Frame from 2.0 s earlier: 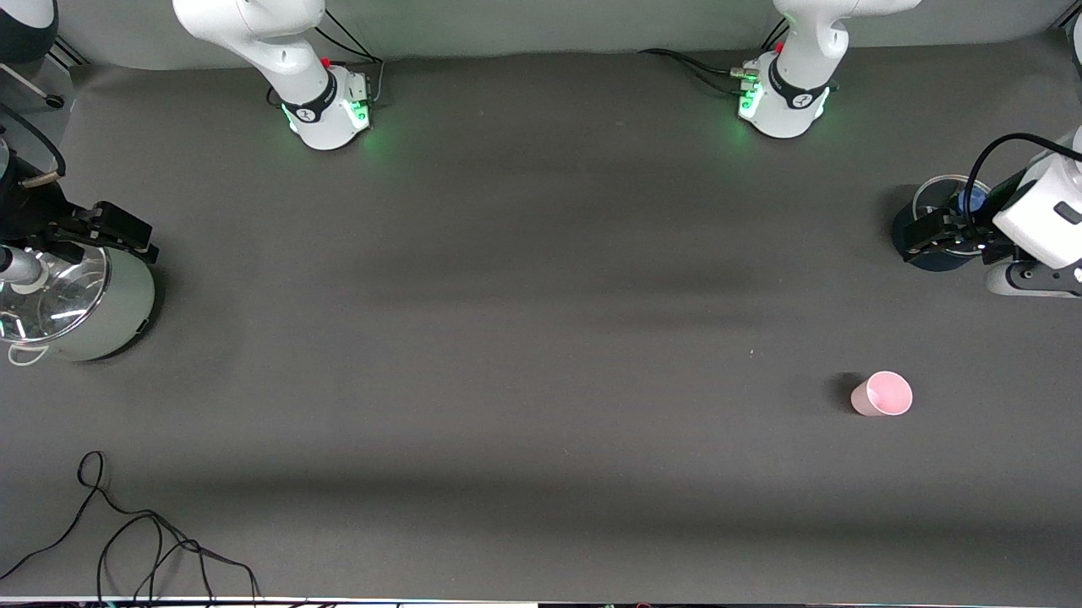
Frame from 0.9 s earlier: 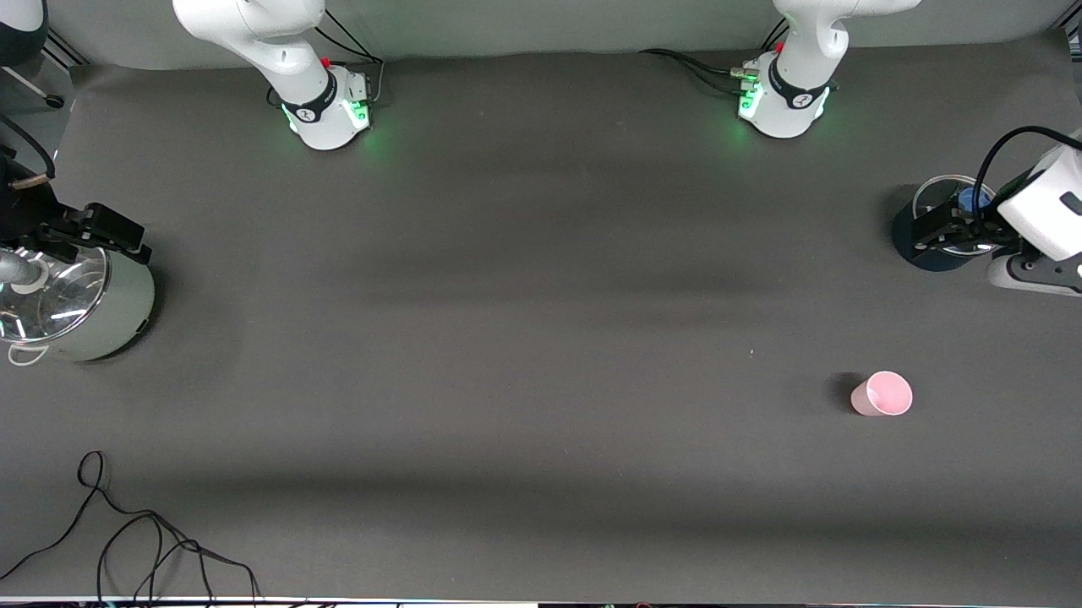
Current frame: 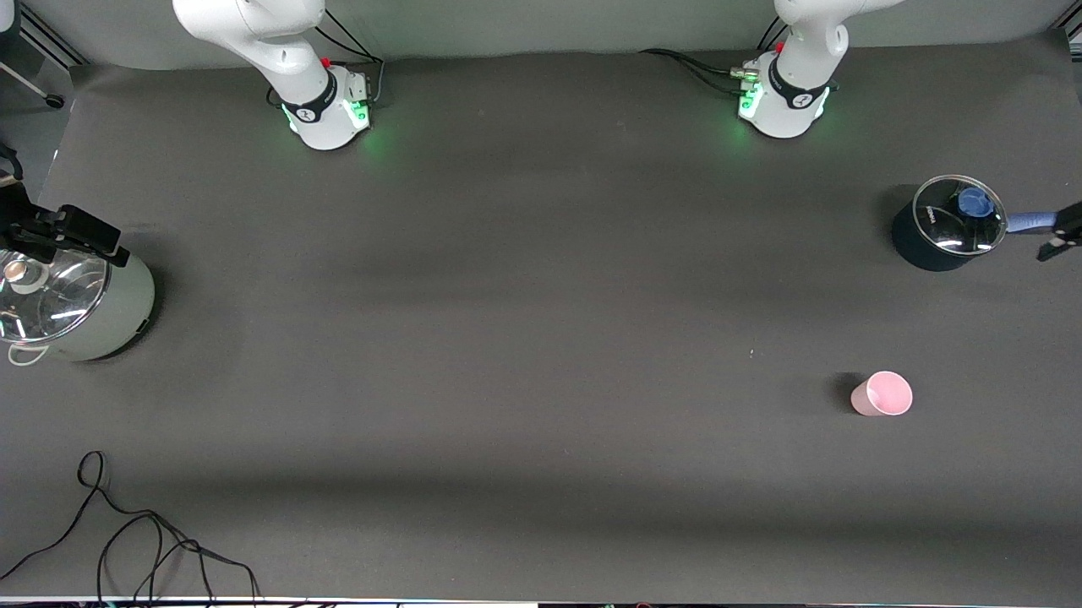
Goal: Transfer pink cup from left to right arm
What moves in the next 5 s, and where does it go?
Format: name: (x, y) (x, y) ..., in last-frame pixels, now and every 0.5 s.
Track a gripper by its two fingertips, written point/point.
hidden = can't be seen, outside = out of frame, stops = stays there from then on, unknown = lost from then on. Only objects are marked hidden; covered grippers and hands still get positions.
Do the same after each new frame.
robot's left gripper: (1044, 258)/outside (1052, 291)/outside (1012, 323)/(1040, 378) (961, 351)/(987, 400) (913, 360)/(935, 405) (903, 366)/(925, 411) (893, 368)/(915, 412) (890, 371)/(912, 414) (872, 375)/(893, 419) (859, 379)/(878, 424) (861, 379)/(881, 424)

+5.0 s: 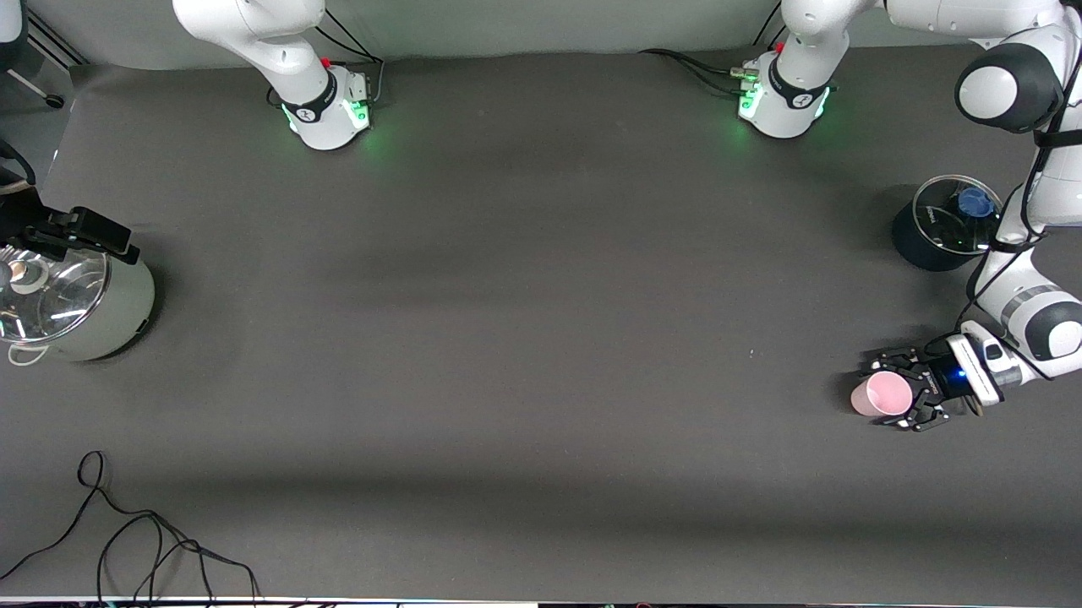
pink cup: (881, 393) (884, 397) (888, 400) (880, 420) (853, 443) (747, 402) (580, 286) (547, 259) stops
robot's left gripper: (861, 379)/(882, 424) (859, 387)/(875, 420) (865, 394)/(880, 424) (859, 407)/(873, 441) (825, 428)/(844, 466) (711, 391)/(737, 429) (564, 281)/(590, 316) (533, 254)/(557, 290) stops
robot's right gripper: (67, 254)/(133, 257) (67, 254)/(133, 257) (67, 254)/(133, 257) (67, 254)/(133, 257) (64, 253)/(131, 256) (94, 245)/(147, 262) (127, 238)/(158, 273) (181, 237)/(187, 288) (330, 219)/(340, 276) (421, 217)/(434, 276) (489, 198)/(513, 251)

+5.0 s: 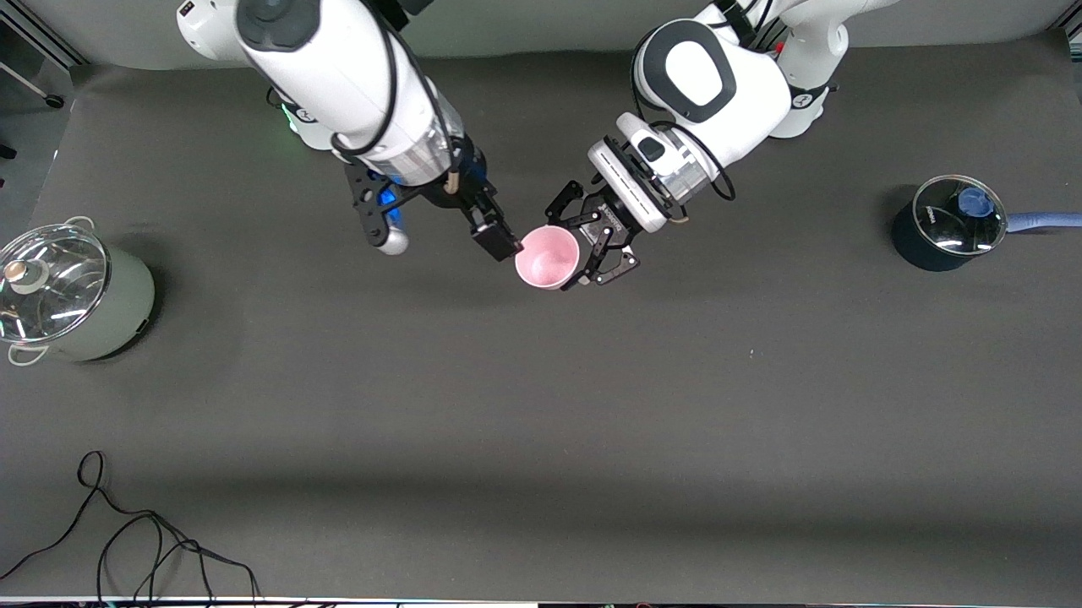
pink cup: (548, 257) (548, 258) (548, 258) (546, 260) (541, 266) (501, 283) (407, 307) (295, 325) (288, 356) (295, 364) (303, 364)
robot's left gripper: (534, 253)/(559, 288) (535, 253)/(560, 288) (535, 254)/(560, 288) (535, 254)/(560, 288) (537, 246)/(575, 296) (557, 269)/(598, 317) (638, 341)/(685, 382) (689, 358)/(731, 399) (712, 353)/(749, 400) (752, 335)/(776, 384) (810, 310)/(838, 355)
robot's right gripper: (492, 198)/(516, 250) (515, 203)/(539, 254) (529, 227)/(540, 251) (535, 239)/(537, 244) (534, 246)/(535, 248) (508, 265)/(509, 267) (377, 291)/(379, 292) (267, 315)/(269, 316) (268, 349)/(270, 350) (272, 359)/(273, 360) (288, 360)/(290, 360)

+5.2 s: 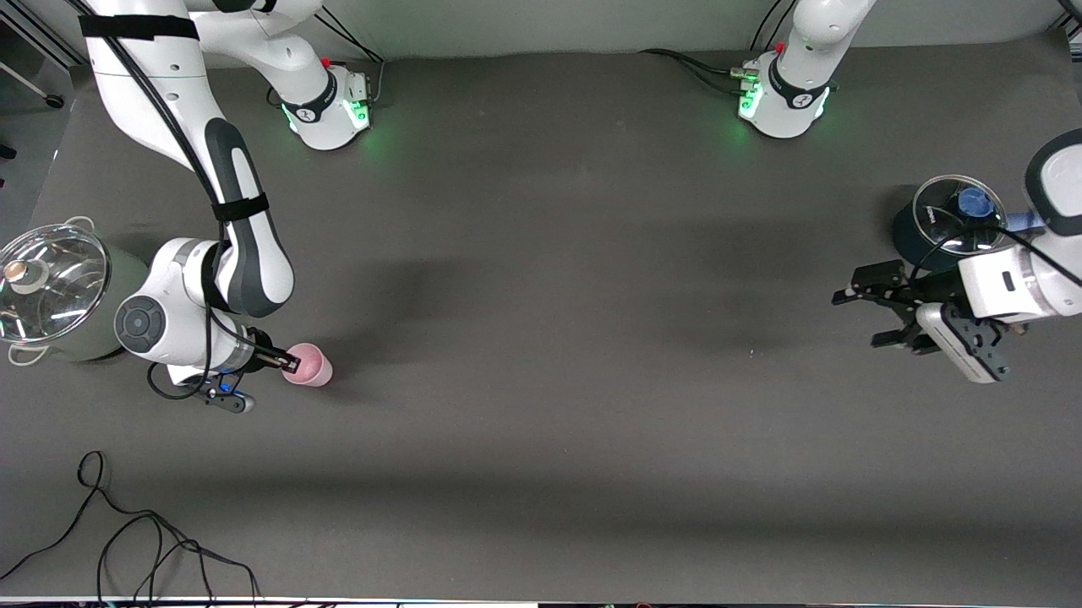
robot's left gripper: (834, 301)/(870, 341) (885, 274)/(939, 301) (936, 245)/(1006, 257) (933, 235)/(1011, 242) (936, 241)/(1013, 245) (915, 235)/(994, 241) stops
robot's right gripper: (287, 359)/(293, 362) (245, 352)/(280, 367) (160, 305)/(207, 318) (69, 239)/(128, 250) (38, 233)/(104, 236) (38, 234)/(104, 236) (43, 233)/(110, 235) (48, 231)/(115, 232) (64, 229)/(132, 227) (75, 237)/(143, 233) (81, 242)/(147, 238)

